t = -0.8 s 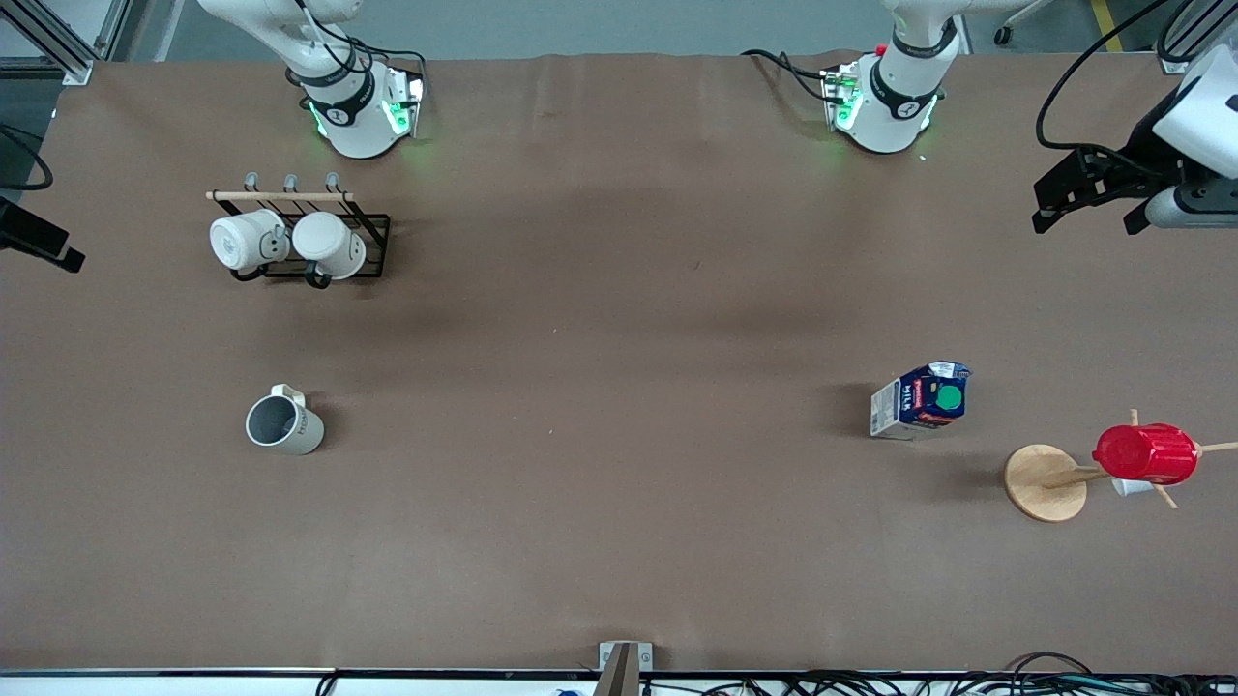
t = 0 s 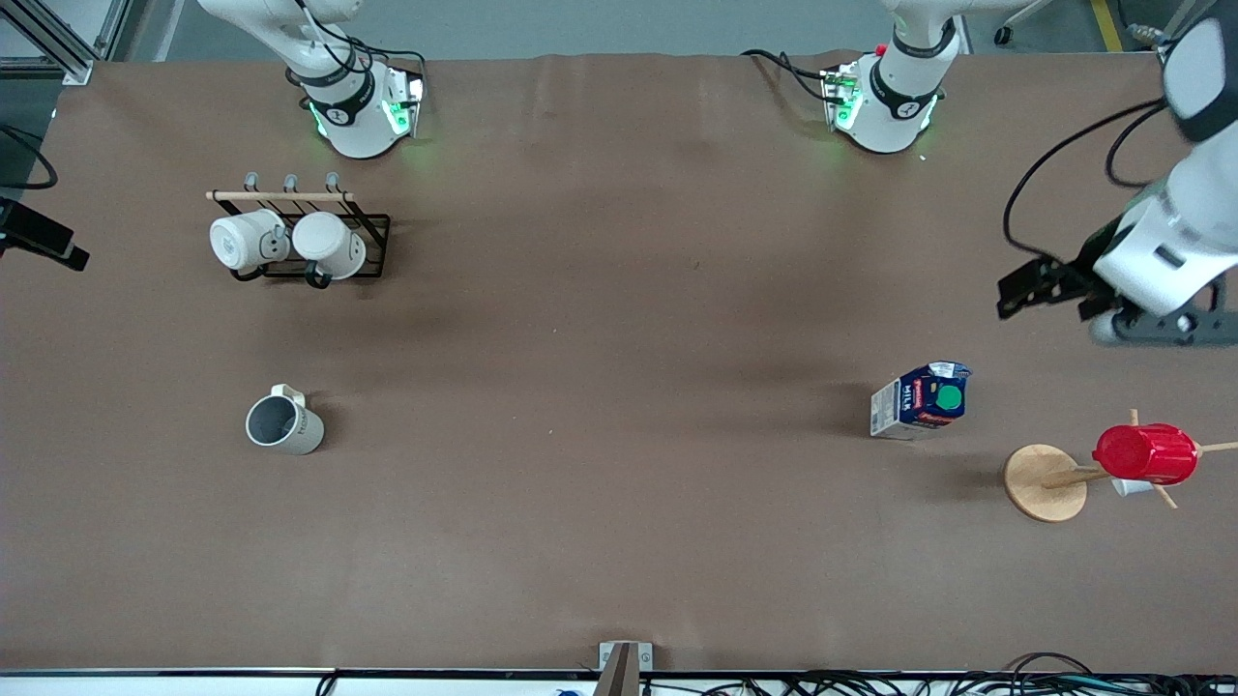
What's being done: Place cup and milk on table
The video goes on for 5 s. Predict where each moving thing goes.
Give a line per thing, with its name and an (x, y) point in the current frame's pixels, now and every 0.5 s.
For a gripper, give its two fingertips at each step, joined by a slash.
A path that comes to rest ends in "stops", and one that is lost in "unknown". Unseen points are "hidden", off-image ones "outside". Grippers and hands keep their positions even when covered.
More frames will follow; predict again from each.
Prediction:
grey mug: (282, 421) (282, 421) (282, 421) (282, 421) (285, 421) (348, 414) (504, 386) (617, 367) stops
blue milk carton: (919, 400) (919, 400) (919, 400) (919, 400) (919, 400) (923, 399) (925, 397) (887, 390) (797, 373) (733, 369) (697, 362)
robot's left gripper: (1002, 315)/(1076, 316) (963, 364)/(1028, 364) (931, 388)/(991, 389) (920, 398)/(979, 401) (921, 394)/(963, 396) (925, 389)/(944, 390) (935, 390)/(955, 391) (891, 378)/(911, 379) (792, 358)/(813, 360) (732, 357)/(752, 358) (691, 347)/(711, 346)
robot's right gripper: (7, 254)/(83, 263) (116, 371)/(182, 367) (197, 415)/(253, 406) (226, 432)/(277, 423) (256, 430)/(266, 428) (297, 419)/(300, 419) (481, 385)/(484, 385) (604, 365)/(606, 365) (596, 372)/(607, 372) (555, 381)/(604, 386) (348, 382)/(410, 408)

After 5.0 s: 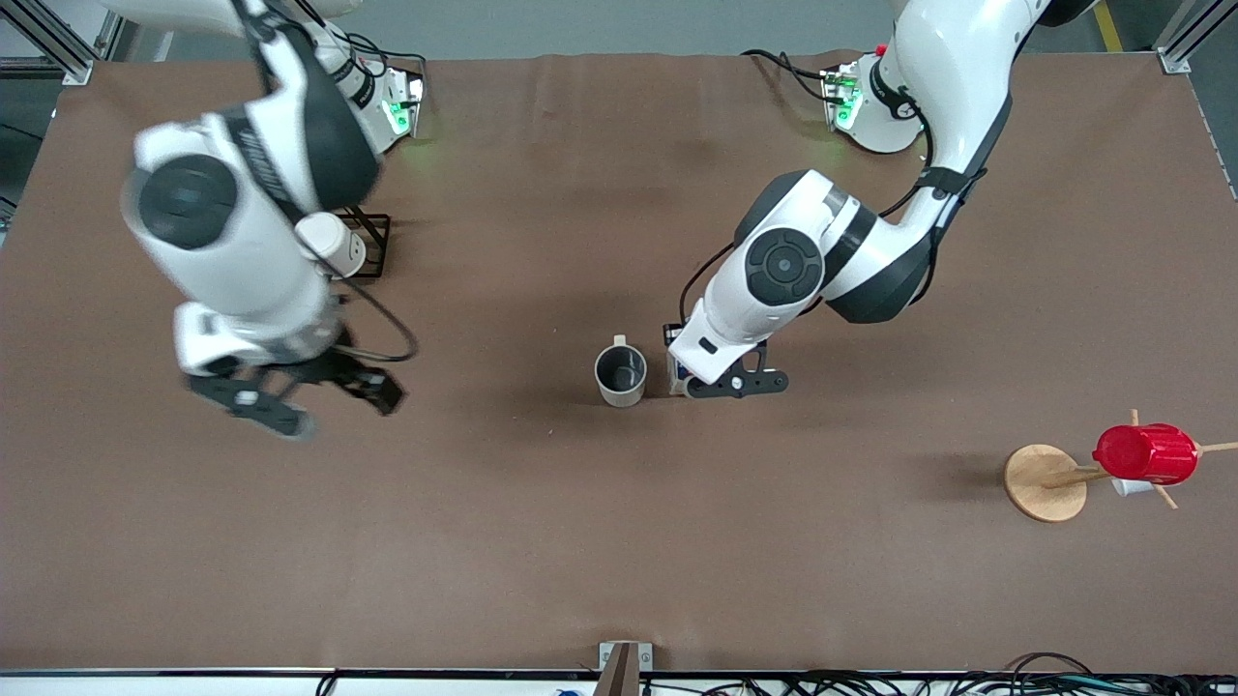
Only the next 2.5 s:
robot's left gripper: (689, 347)/(708, 345) (676, 356)/(696, 355) (655, 360)/(697, 357) (721, 393)/(786, 390) (952, 361)/(1033, 357) (1024, 273)/(1109, 275)
robot's right gripper: (328, 380)/(390, 408) (104, 325)/(173, 359) outside/(67, 279) (13, 266)/(94, 278) stops

